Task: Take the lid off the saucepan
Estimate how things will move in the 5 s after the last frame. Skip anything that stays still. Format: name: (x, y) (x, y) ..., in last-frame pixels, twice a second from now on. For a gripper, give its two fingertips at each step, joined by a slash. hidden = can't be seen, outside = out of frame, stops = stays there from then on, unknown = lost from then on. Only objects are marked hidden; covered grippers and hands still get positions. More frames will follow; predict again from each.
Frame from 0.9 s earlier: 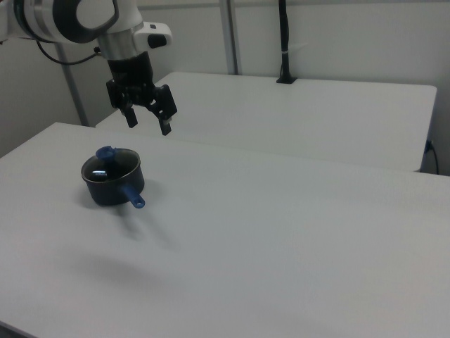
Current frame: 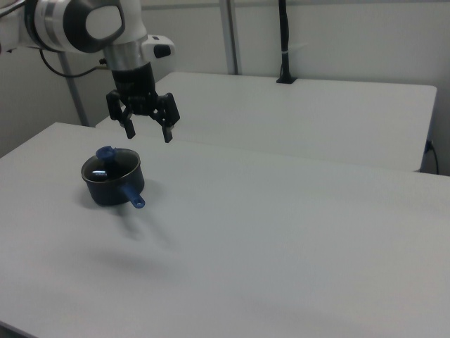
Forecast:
glass lid with blue knob: (110, 164) (110, 164) (110, 164) (110, 164) (110, 164) (108, 163) (119, 178) (145, 211) (171, 244) (190, 262) (202, 267)
gripper: (169, 141)/(135, 137) (136, 131)/(111, 125) (116, 143)/(96, 136) (117, 153)/(97, 147) (119, 151)/(100, 147) (117, 158)/(102, 155) (118, 150)/(106, 147) (130, 146)/(111, 148) (184, 226)/(160, 228) (212, 258)/(189, 260) (224, 230)/(191, 228)

